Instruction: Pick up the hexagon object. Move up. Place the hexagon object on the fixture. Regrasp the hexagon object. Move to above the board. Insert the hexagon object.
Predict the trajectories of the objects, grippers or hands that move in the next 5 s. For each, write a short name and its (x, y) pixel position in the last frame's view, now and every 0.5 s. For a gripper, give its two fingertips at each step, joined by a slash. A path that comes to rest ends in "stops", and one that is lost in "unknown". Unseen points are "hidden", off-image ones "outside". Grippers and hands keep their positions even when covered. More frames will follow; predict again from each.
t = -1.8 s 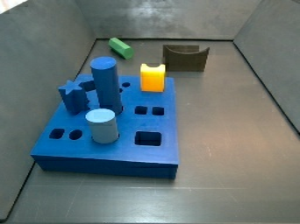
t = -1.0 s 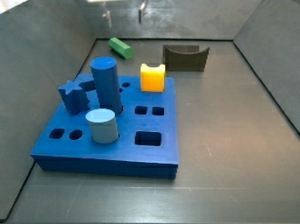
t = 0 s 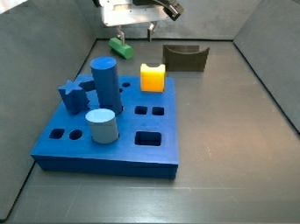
green hexagonal peg: (121, 48) (121, 48) (121, 48) (121, 48) (121, 47) (120, 46) (120, 34) (120, 21) (120, 7) (124, 1) (135, 3)
gripper: (149, 42)/(126, 46) (141, 45)/(119, 50) (133, 52)/(112, 58) (128, 53)/(119, 56) (128, 55)/(118, 57) (128, 50)/(118, 53) (127, 39)/(117, 41) (127, 28)/(116, 30) (125, 9)/(114, 10) (128, 1)/(115, 2) (143, 6)/(129, 7)

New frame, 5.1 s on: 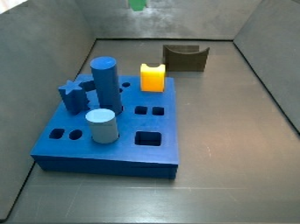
green hexagonal peg: (137, 3) (155, 5) (171, 2) (178, 3) (184, 4) (187, 14) (186, 38) (186, 49) stops
gripper: (146, 7)/(132, 8) (163, 11)/(149, 12) (179, 7)/(164, 9) (192, 6)/(177, 7) (199, 6)/(185, 7) (196, 20)/(182, 20) (194, 45)/(181, 44) (193, 54)/(181, 54) (203, 49)/(175, 48) (208, 27)/(178, 26) (214, 8)/(180, 5)

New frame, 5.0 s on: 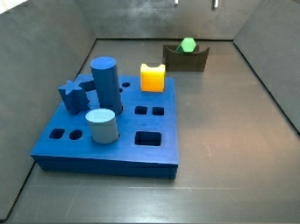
gripper: (214, 8)/(180, 5) (215, 2)/outside (214, 2)/outside (212, 0)/outside outside outside outside (201, 21)/(171, 19) (198, 40)/(170, 40) (198, 50)/(171, 51) (191, 50)/(179, 50)

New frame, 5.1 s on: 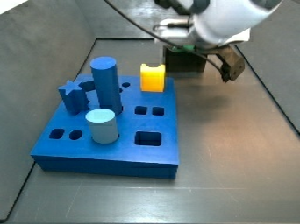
green hexagonal peg: (186, 46) (186, 26) (185, 6) hidden hidden hidden hidden hidden hidden (117, 15) (97, 32)
gripper: (191, 48)/(179, 48) (191, 30)/(179, 29) (192, 5)/(179, 3) outside outside outside outside outside outside outside (107, 27)/(88, 24)

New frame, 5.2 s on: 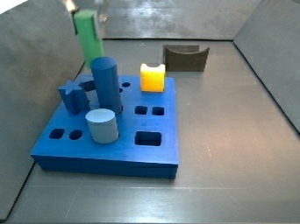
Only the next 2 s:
green hexagonal peg: (90, 39) (84, 61) (83, 66) (82, 69) (81, 73)
gripper: (100, 38)/(82, 35) (95, 59)/(79, 55) (92, 64)/(78, 60) (91, 63)/(77, 58) (89, 69)/(76, 64)

